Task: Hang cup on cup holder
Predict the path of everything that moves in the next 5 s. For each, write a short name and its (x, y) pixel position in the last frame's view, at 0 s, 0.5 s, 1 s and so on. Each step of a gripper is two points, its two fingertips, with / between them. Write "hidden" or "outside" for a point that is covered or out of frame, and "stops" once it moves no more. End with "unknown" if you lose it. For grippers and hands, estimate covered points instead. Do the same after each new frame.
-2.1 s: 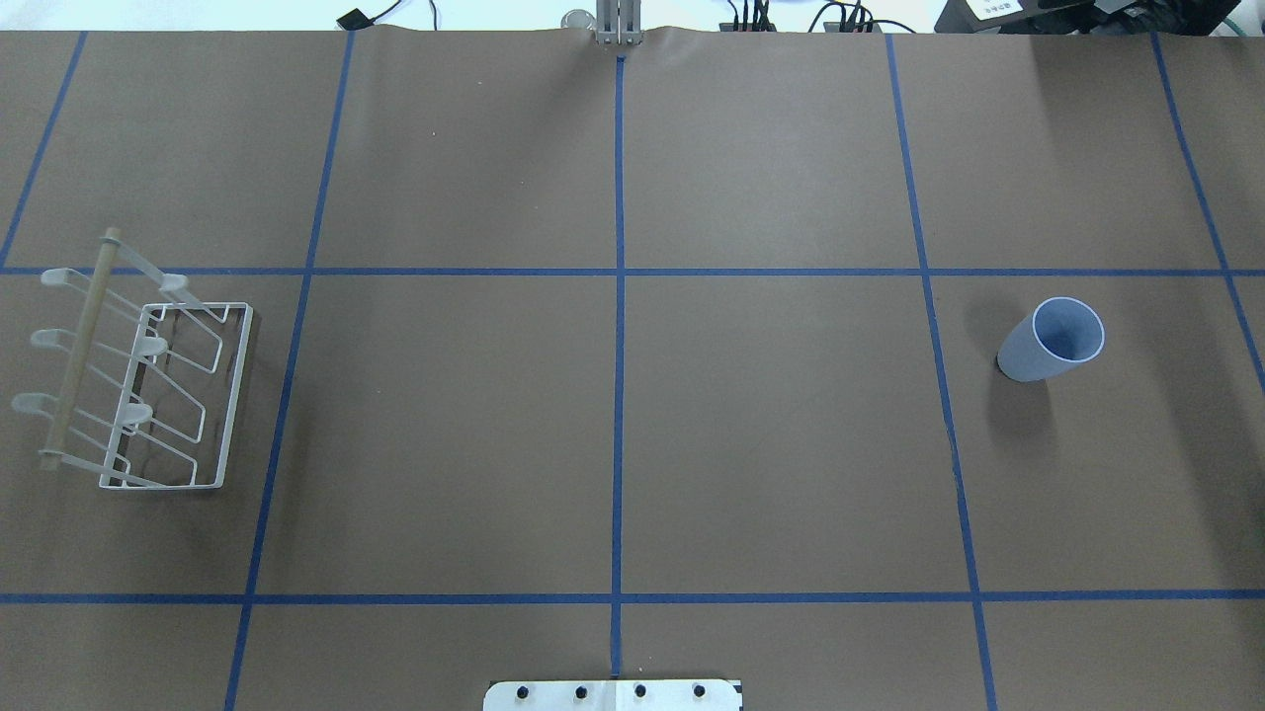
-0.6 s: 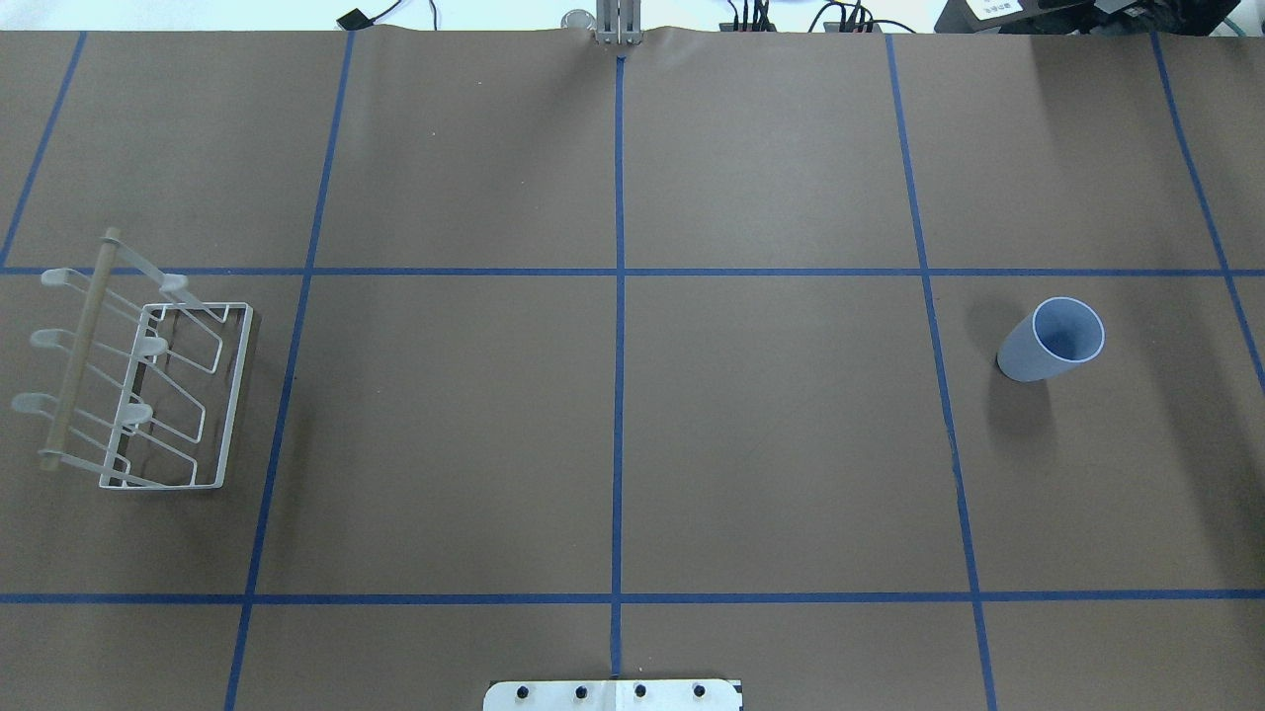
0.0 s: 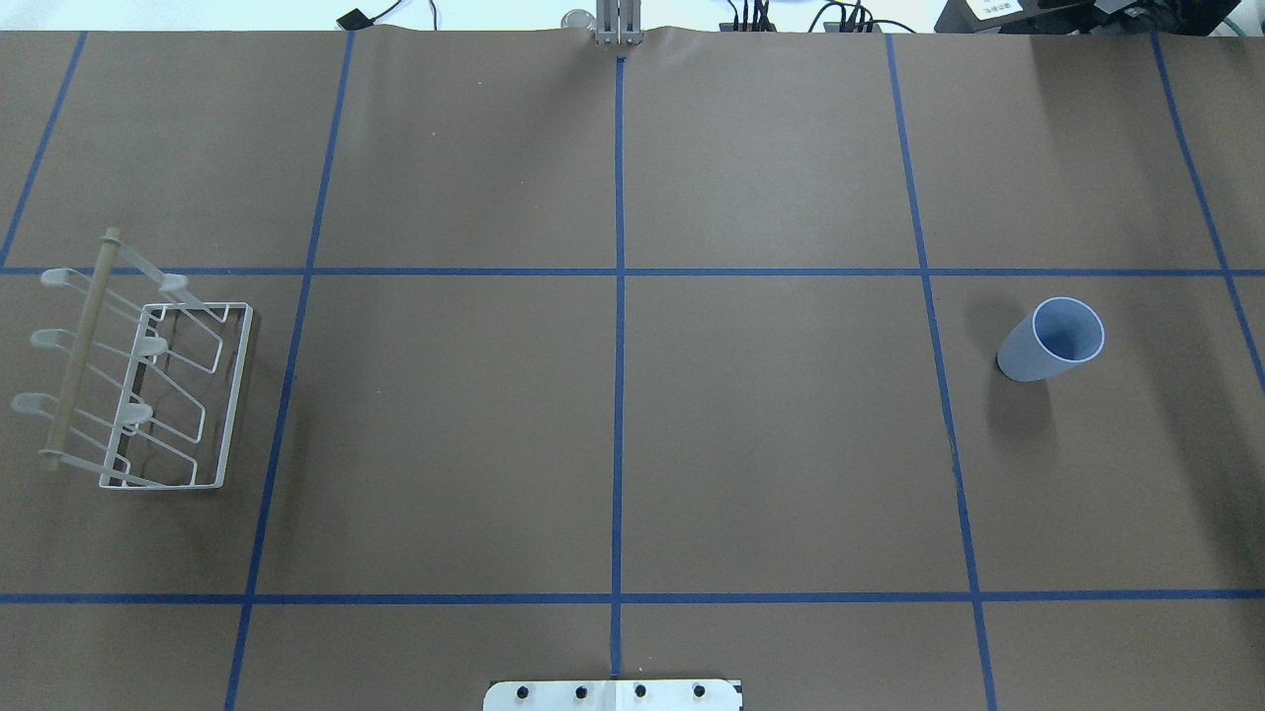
light blue cup: (1050, 340) (1050, 340) (1050, 340) (1050, 340) (1050, 340) (1049, 339) (1019, 320) (921, 247) (814, 186) (707, 200) (650, 233)
robot's left gripper: outside outside outside outside outside outside outside outside outside/(28, 78) (127, 98)/(172, 77) (286, 135)/(315, 93)
robot's right gripper: outside (1253, 249)/outside (1120, 289)/(1186, 286) (1083, 310)/(1150, 305) (1071, 328)/(1137, 322) (1073, 340)/(1111, 335) (1056, 313)/(1059, 313) (971, 245)/(974, 245) (862, 190)/(864, 191) (742, 220)/(744, 222) (694, 255)/(696, 257)

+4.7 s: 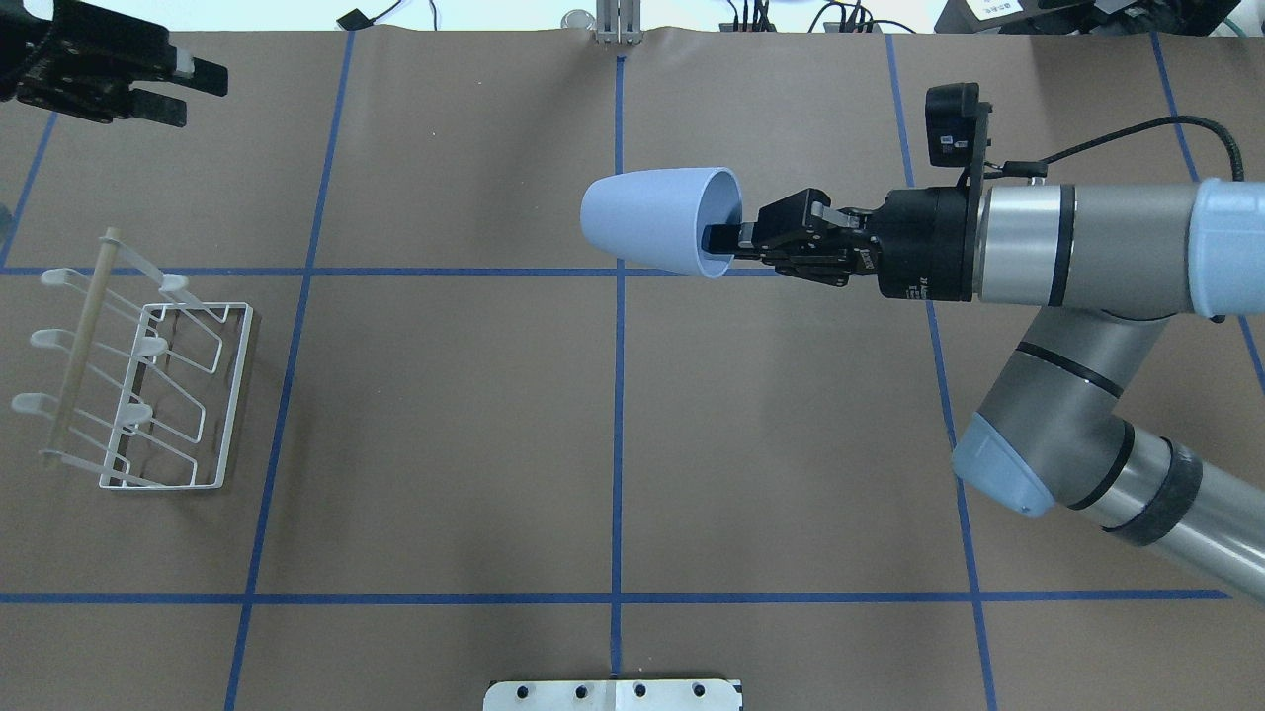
light blue cup: (664, 219) (639, 242) (641, 251) (644, 258) (643, 259) (641, 259) (639, 262) (635, 266) (620, 255) (568, 194) (514, 133)
robot's left gripper: (191, 114)/(230, 86) (360, 152)/(379, 95) (457, 176)/(459, 89) (511, 216)/(507, 123) (552, 258)/(551, 168) (573, 268)/(573, 177) (583, 266)/(585, 181) (589, 260)/(590, 194) (585, 264)/(586, 198) (559, 236)/(559, 168) (464, 129)/(477, 64)
robot's right gripper: (712, 240)/(714, 242) (689, 263)/(690, 264) (695, 270)/(695, 271) (698, 277)/(699, 278) (699, 272)/(699, 273) (695, 276)/(695, 277) (691, 280)/(691, 281) (692, 262)/(689, 283) (738, 263)/(728, 301) (825, 262)/(811, 296) (959, 132)/(957, 176)

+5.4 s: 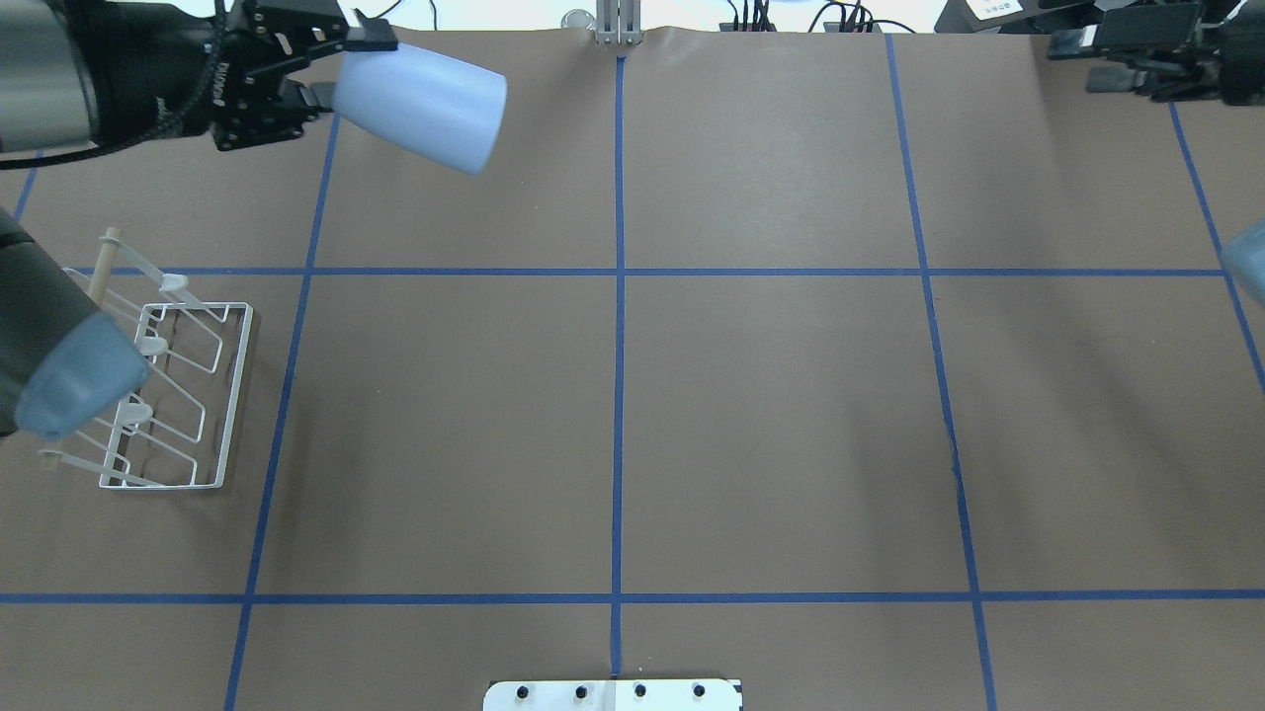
light blue cup: (421, 105) (287, 56) (163, 83) (119, 144) (135, 199) (148, 234) (153, 262) (168, 287) (197, 302) (208, 301) (208, 302)
robot's left gripper: (370, 92)/(394, 39) (224, 23)/outside (80, 20)/(147, 12) (39, 93)/(109, 94) (86, 149)/(154, 153) (102, 182)/(168, 188) (106, 214)/(171, 220) (122, 239)/(185, 245) (104, 244)/(189, 253) (75, 215)/(167, 230) outside
robot's right gripper: (1050, 49)/(1085, 80) (1162, 58)/(1232, 58) (1222, 140)/outside (1228, 192)/outside (1220, 207)/outside (1215, 209)/outside (1213, 208)/outside (1213, 208)/outside (1211, 204)/outside (1209, 206)/outside (1255, 182)/outside

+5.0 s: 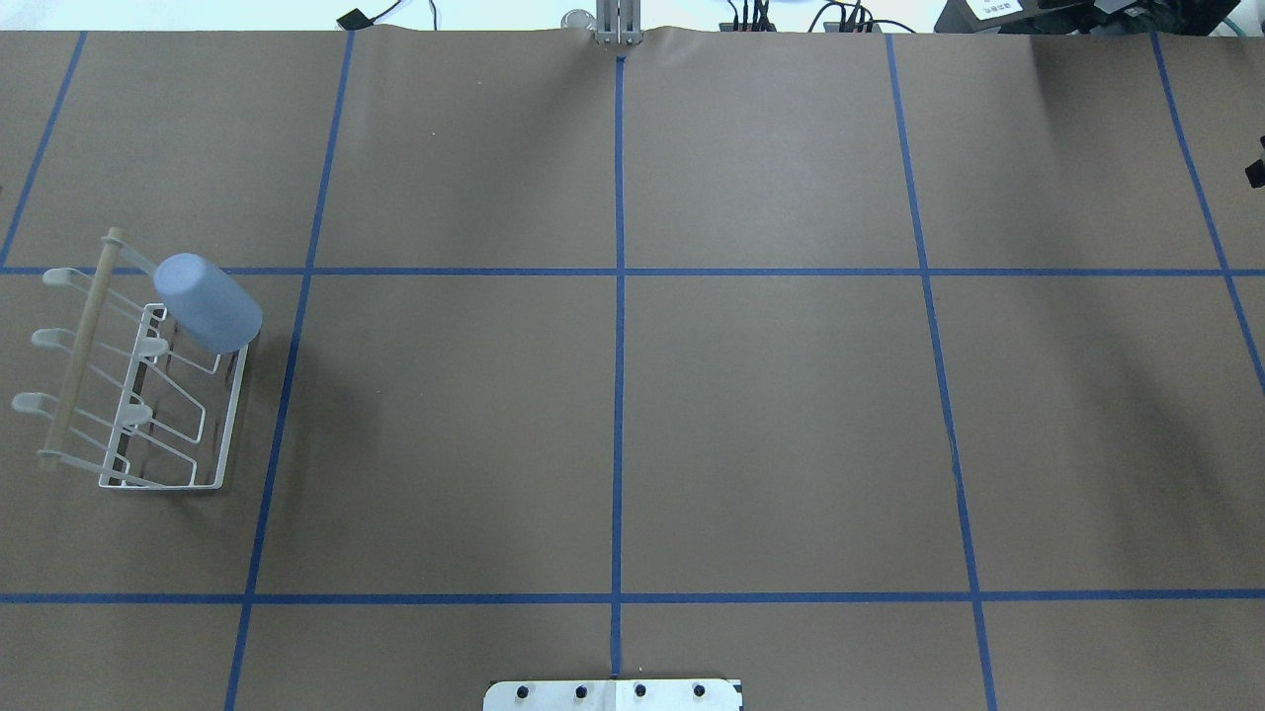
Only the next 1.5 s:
robot's right gripper: (1253, 183)/outside outside outside outside

